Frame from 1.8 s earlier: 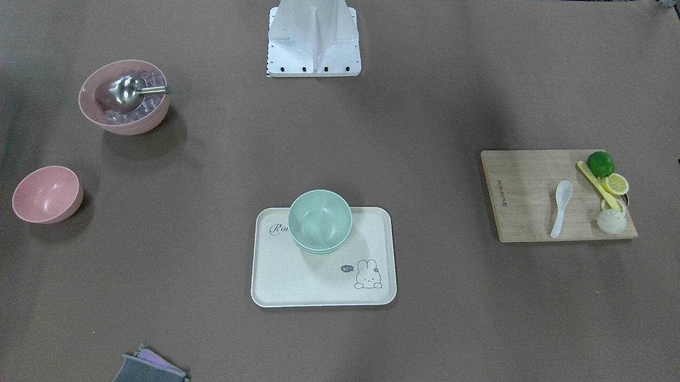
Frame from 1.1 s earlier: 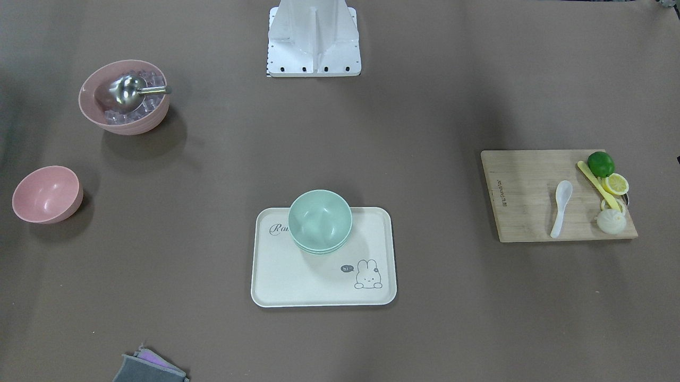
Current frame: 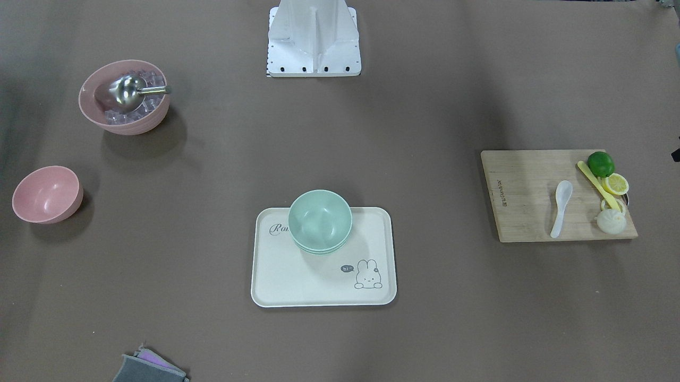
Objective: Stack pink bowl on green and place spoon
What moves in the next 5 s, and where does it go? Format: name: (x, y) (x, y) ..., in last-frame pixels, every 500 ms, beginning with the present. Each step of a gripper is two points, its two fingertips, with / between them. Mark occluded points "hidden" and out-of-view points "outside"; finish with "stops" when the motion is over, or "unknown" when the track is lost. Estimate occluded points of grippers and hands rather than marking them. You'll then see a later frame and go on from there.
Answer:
small pink bowl: (48, 194) (48, 194) (48, 194) (48, 194) (51, 195) (73, 203) (112, 207) (209, 199) (284, 194) (306, 197) (312, 204)
robot's left gripper: outside/(675, 160) outside/(672, 159) outside/(668, 159) outside/(666, 159) outside/(663, 160) (671, 176)/(634, 170) (649, 192)/(611, 183) (615, 205)/(582, 194) (593, 209)/(563, 198) (583, 212)/(558, 202) (577, 213)/(553, 203)
robot's right gripper: outside outside (7, 192)/outside (42, 199)/(6, 208) (43, 206)/(21, 211) (42, 207)/(40, 208) (92, 217)/(90, 217) (195, 206)/(193, 206) (265, 194)/(264, 194) (279, 199)/(277, 199) (284, 205)/(283, 205)

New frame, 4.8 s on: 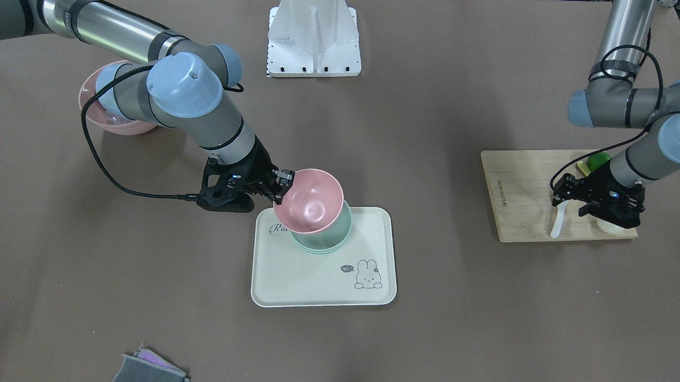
small pink bowl: (309, 201) (316, 208) (321, 211) (320, 214) stops
white spoon: (561, 206) (561, 206) (561, 206) (556, 209) (541, 211) (471, 208) (398, 211) (334, 215) (329, 227) stops
robot's left gripper: (578, 213)/(554, 203) (572, 214)/(549, 204) (569, 214)/(546, 204) (564, 213)/(546, 206) (545, 215)/(543, 214) (469, 214)/(466, 213) (367, 212)/(364, 212) (338, 217)/(335, 216) (356, 224)/(329, 221) (454, 224)/(416, 221) (588, 196)/(548, 189)
robot's right gripper: (282, 202)/(280, 202) (289, 209)/(287, 209) (294, 212)/(293, 212) (302, 212)/(293, 212) (279, 205)/(245, 206) (169, 199)/(132, 203) (61, 196)/(23, 205) (33, 196)/outside (31, 197)/outside (15, 204)/outside (2, 210)/outside

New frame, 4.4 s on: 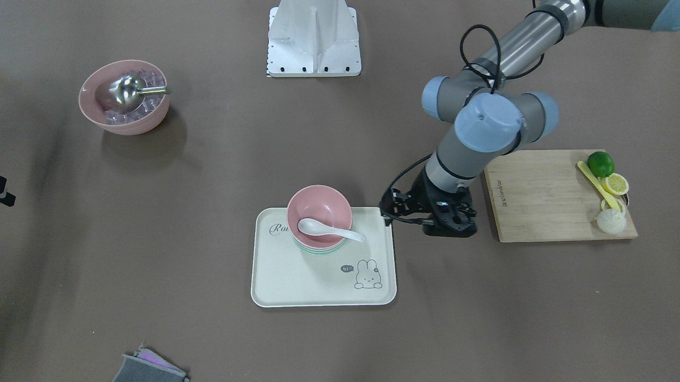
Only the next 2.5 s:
robot's left gripper: (427, 223)/(389, 220) (563, 204)/(522, 197) (644, 168)/(605, 160) (651, 162)/(613, 155) stops
robot's right gripper: (19, 202)/outside (4, 208)/outside outside stops

